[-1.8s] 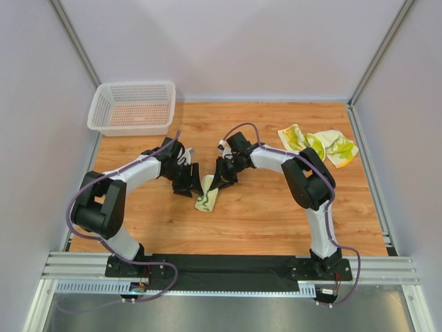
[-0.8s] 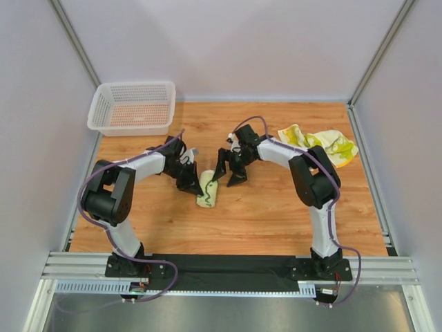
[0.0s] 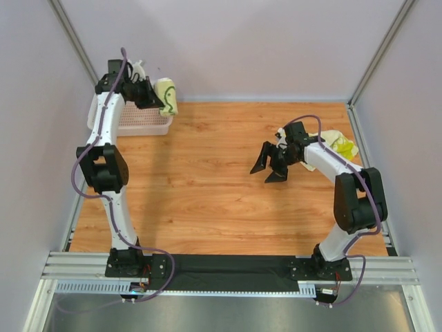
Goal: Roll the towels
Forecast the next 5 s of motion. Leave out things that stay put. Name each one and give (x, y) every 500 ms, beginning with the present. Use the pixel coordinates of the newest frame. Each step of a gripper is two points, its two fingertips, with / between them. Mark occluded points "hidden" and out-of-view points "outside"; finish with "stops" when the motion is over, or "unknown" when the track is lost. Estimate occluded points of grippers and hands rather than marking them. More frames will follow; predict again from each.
rolled cream towel with green pattern: (166, 97) (151, 109) (157, 114) stops
yellow-green crocodile towel: (319, 146) (319, 146) (319, 146) (319, 146) (319, 146) (319, 146) (318, 147) (311, 150) (305, 154) (253, 171) (224, 180)
robot's left gripper: (163, 105)/(163, 105) (149, 117)/(149, 117) (154, 124)/(156, 123) (151, 122)/(162, 117) (130, 99)/(143, 90) (159, 135)/(173, 130) (158, 156)/(172, 152) (156, 160)/(170, 156) (154, 162)/(168, 157) (153, 165)/(167, 160) (179, 203)/(193, 202)
robot's right gripper: (251, 173)/(264, 181) (254, 176)/(268, 184) (251, 176)/(266, 183) (251, 171)/(266, 178) (265, 142)/(283, 146) (277, 140)/(294, 143) (281, 146)/(297, 150) (288, 150)/(289, 150) (270, 160)/(270, 160) (191, 160)/(206, 167) (245, 156)/(264, 160)

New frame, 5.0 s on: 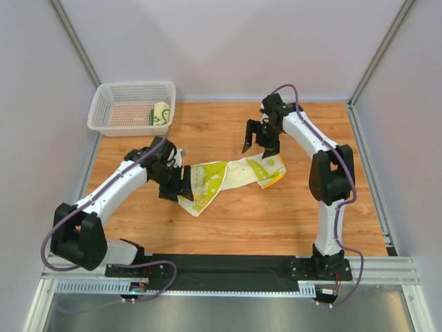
yellow-green crocodile towel: (224, 180) (224, 180) (224, 179) (223, 174) (223, 168) (222, 161) (233, 166) (242, 175) (243, 176) (242, 174) (235, 165)
robot's left gripper: (178, 200)/(193, 199) (183, 216)/(198, 214) (192, 211)/(192, 211) (194, 200)/(194, 200) (188, 175)/(188, 175) (172, 145)/(172, 145) (172, 141)/(174, 140) (175, 172)/(185, 168) (184, 178)/(195, 176) (193, 174)/(194, 174) (192, 129)/(197, 128)
robot's right gripper: (244, 153)/(262, 158) (257, 174)/(277, 176) (262, 183)/(278, 184) (265, 185)/(271, 185) (275, 179)/(275, 179) (297, 158)/(298, 158) (302, 169)/(302, 169) (298, 180)/(298, 180) (296, 177)/(296, 177) (296, 175)/(296, 175) (294, 174)/(294, 174)

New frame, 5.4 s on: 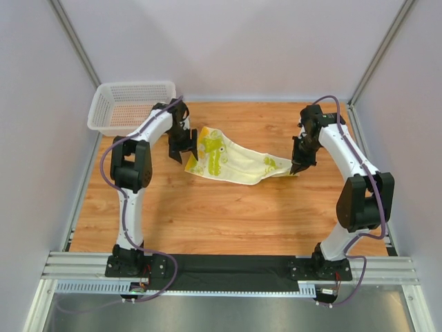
yellow-green crocodile towel: (234, 161) (233, 162) (233, 162) (238, 160) (240, 150) (234, 168) (233, 182) (233, 185) (231, 190) (229, 191) (228, 191)
robot's left gripper: (183, 163)/(198, 159) (181, 169)/(192, 167) (184, 170)/(191, 169) (187, 172)/(187, 172) (191, 129)/(191, 129) (180, 175)/(180, 175) (173, 205)/(173, 205) (171, 208)/(171, 208) (167, 212)/(167, 212) (163, 210)/(163, 210) (164, 210)/(164, 210)
robot's right gripper: (292, 173)/(292, 173) (292, 176)/(292, 176) (292, 176)/(293, 176) (293, 175)/(293, 175) (285, 135)/(285, 135) (289, 191)/(289, 191) (293, 204)/(293, 204) (296, 211)/(296, 211) (281, 214)/(296, 220) (286, 215)/(295, 219) (290, 222)/(297, 225)

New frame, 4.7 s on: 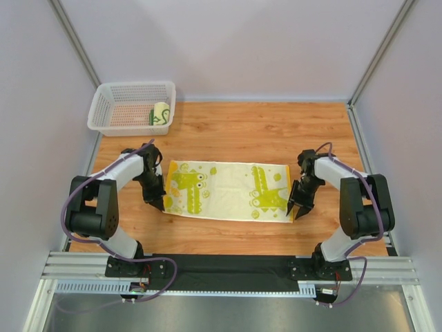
yellow-green crocodile towel: (228, 192) (227, 191) (227, 191) (227, 191) (227, 191) (227, 190) (227, 183) (227, 176) (227, 175) stops
robot's left gripper: (163, 210)/(163, 210) (164, 210)/(164, 210) (164, 210)/(164, 210) (164, 210)/(164, 210) (165, 209)/(165, 209) (164, 207)/(164, 207) (163, 181)/(163, 181) (167, 167)/(167, 167) (169, 160)/(169, 160) stops
robot's right gripper: (288, 215)/(295, 218) (290, 222)/(296, 225) (289, 215)/(295, 218) (289, 215)/(294, 218) (290, 219)/(291, 220) (289, 218)/(289, 218) (288, 191)/(288, 191) (288, 174)/(288, 174) (287, 169)/(287, 169) (286, 167)/(286, 167) (286, 164)/(286, 164)

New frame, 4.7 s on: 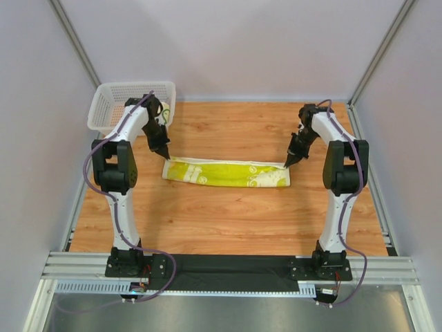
robot's left gripper: (169, 158)/(169, 158) (170, 159)/(170, 159) (169, 159)/(169, 159) (157, 156)/(172, 151) (173, 162)/(179, 159) (178, 174)/(184, 172) (177, 176)/(182, 174) (174, 176)/(178, 174) (173, 176)/(178, 175) stops
robot's right gripper: (286, 167)/(286, 167) (285, 165)/(285, 165) (285, 164)/(286, 164) (287, 152)/(300, 159) (241, 158)/(241, 158) (205, 174)/(205, 174) (195, 178)/(195, 178) (205, 185)/(205, 185) (230, 185)/(230, 185) (252, 183)/(252, 183) (280, 184)/(280, 184)

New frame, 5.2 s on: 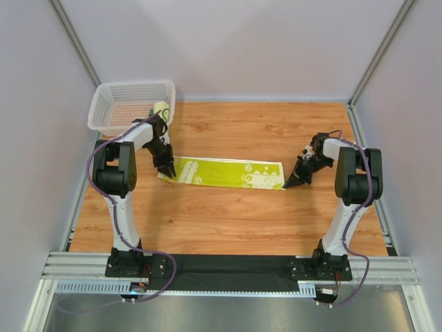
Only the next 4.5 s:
yellow-green crocodile towel: (222, 173) (219, 173) (216, 174) (216, 174) (216, 174) (230, 174) (245, 174) (239, 174) (232, 174) (230, 175)
robot's left gripper: (172, 177)/(175, 176) (165, 176)/(178, 172) (159, 164)/(178, 157) (156, 169)/(175, 162) (156, 165)/(175, 159) (156, 166)/(174, 160) (158, 173)/(176, 167) (157, 178)/(176, 172) (150, 183)/(168, 176) (149, 183)/(168, 176)
robot's right gripper: (285, 187)/(285, 187) (296, 182)/(302, 185) (272, 182)/(279, 189) (273, 183)/(279, 189) (273, 187)/(277, 190) (288, 182)/(288, 182) (311, 158)/(311, 158) (251, 148)/(251, 148) (227, 155)/(227, 155) (221, 162)/(221, 162)

